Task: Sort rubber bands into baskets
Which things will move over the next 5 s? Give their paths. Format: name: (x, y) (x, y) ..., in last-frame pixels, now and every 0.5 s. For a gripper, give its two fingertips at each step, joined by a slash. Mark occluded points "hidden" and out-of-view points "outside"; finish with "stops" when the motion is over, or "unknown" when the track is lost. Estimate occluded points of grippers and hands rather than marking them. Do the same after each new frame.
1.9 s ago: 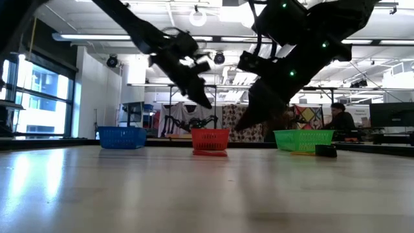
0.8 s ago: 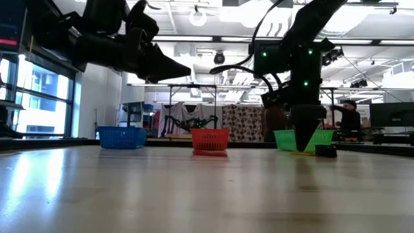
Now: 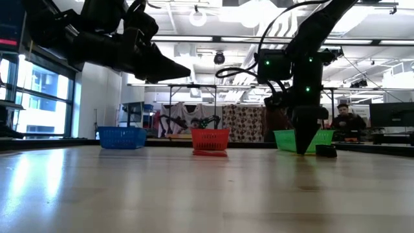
yellow rubber band: (305, 153) (282, 130) (280, 117) (279, 130) (277, 150) (277, 150) (277, 150) (277, 150) (277, 150) (269, 144) (270, 136)
wide black rubber band: (326, 151) (318, 151) stops
robot's right gripper: (301, 157)/(301, 157) (282, 127)/(282, 127) (273, 94)/(273, 94) (285, 85)/(285, 85) (279, 100)/(280, 100) (268, 124)/(273, 124) (270, 129)/(272, 127) (276, 145)/(274, 141) (279, 155)/(277, 152) (274, 149)/(274, 149) (266, 113)/(266, 113)

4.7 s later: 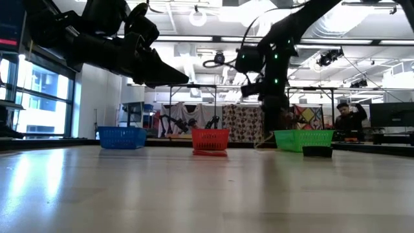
yellow rubber band: (265, 142) (274, 132) (283, 122) (291, 119) (302, 132) (307, 143) (309, 146) stops
robot's left gripper: (188, 80)/(188, 80) (188, 81)/(188, 80) (188, 81)/(188, 80) (188, 81)/(188, 80) (188, 80)/(188, 80) (188, 80)/(188, 80) (188, 80)/(188, 80) (189, 82)/(188, 81) (198, 113)/(198, 113) (195, 145)/(196, 145) (196, 149)/(199, 151)
robot's right gripper: (266, 134)/(266, 134) (270, 96)/(270, 96) (290, 71)/(290, 71) (298, 98)/(298, 98) (299, 123)/(299, 123) (305, 136)/(305, 136) (300, 141)/(301, 141) (297, 125)/(303, 125) (272, 105)/(273, 105) (268, 95)/(268, 95) (269, 91)/(269, 91)

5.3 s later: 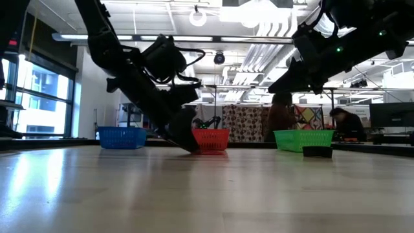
red rubber band: (208, 152) (204, 150) (175, 127) (152, 104) (128, 116) (125, 120) hidden hidden hidden hidden hidden
robot's left gripper: (195, 153)/(198, 154) (199, 143)/(199, 143) (185, 110)/(185, 110) (155, 91)/(155, 91) (134, 97)/(134, 97) (131, 106)/(131, 106) (130, 129)/(130, 129) (130, 127)/(130, 127) (127, 140)/(127, 140) (129, 138)/(129, 138) (128, 126)/(131, 127)

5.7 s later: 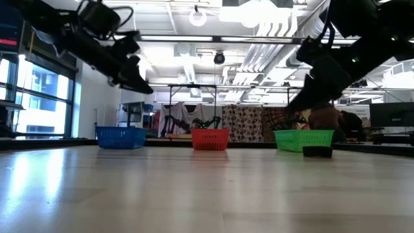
wide black rubber band: (318, 151) (318, 151) (318, 151) (312, 145) (291, 119) (267, 90) (249, 82) (231, 98) (218, 117) (216, 127) (210, 124)
robot's left gripper: (150, 94)/(152, 93) (155, 80)/(156, 79) (145, 73)/(143, 71) (144, 66)/(142, 63) (141, 55)/(139, 52) (140, 49)/(139, 47) (130, 44)/(128, 41) (118, 40)/(115, 37) (113, 43)/(110, 41) (108, 40)/(106, 37) (108, 38)/(105, 36)
robot's right gripper: (282, 111)/(282, 111) (312, 135)/(313, 133) (321, 148)/(322, 144) (323, 154)/(324, 153) (297, 122)/(297, 122) (267, 91)/(267, 91) (253, 80)/(253, 80) (234, 99)/(234, 99) (221, 117)/(221, 117) (219, 124)/(219, 124) (214, 119)/(214, 119)

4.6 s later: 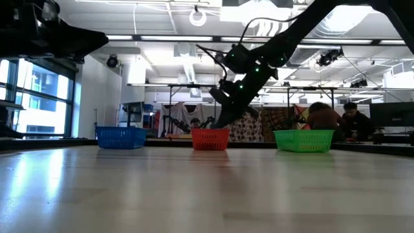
wide black rubber band: (215, 128) (208, 123) (212, 135) (210, 140) hidden hidden hidden hidden hidden hidden hidden
robot's left gripper: (108, 40)/(106, 37) (108, 39)/(105, 36) (108, 42)/(105, 39) (108, 43)/(105, 41) (109, 58)/(107, 56) (109, 58)/(107, 56) (110, 59)/(108, 57) (114, 75)/(114, 73) (115, 76)/(115, 76) stops
robot's right gripper: (218, 126)/(218, 126) (214, 121)/(214, 121) (215, 138)/(215, 138) (207, 130)/(212, 130) (206, 125)/(208, 125) (186, 119)/(186, 119) (196, 105)/(196, 105) (233, 93)/(233, 93) (277, 73)/(277, 73) (301, 66)/(301, 66) (310, 68)/(310, 68)

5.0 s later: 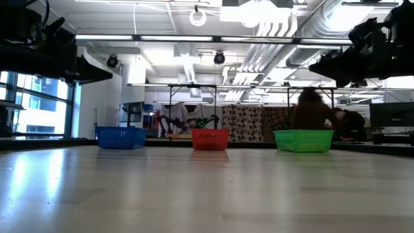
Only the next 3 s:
robot's right gripper: (310, 68)/(310, 68) (309, 79)/(309, 79) (311, 93)/(311, 93) stops

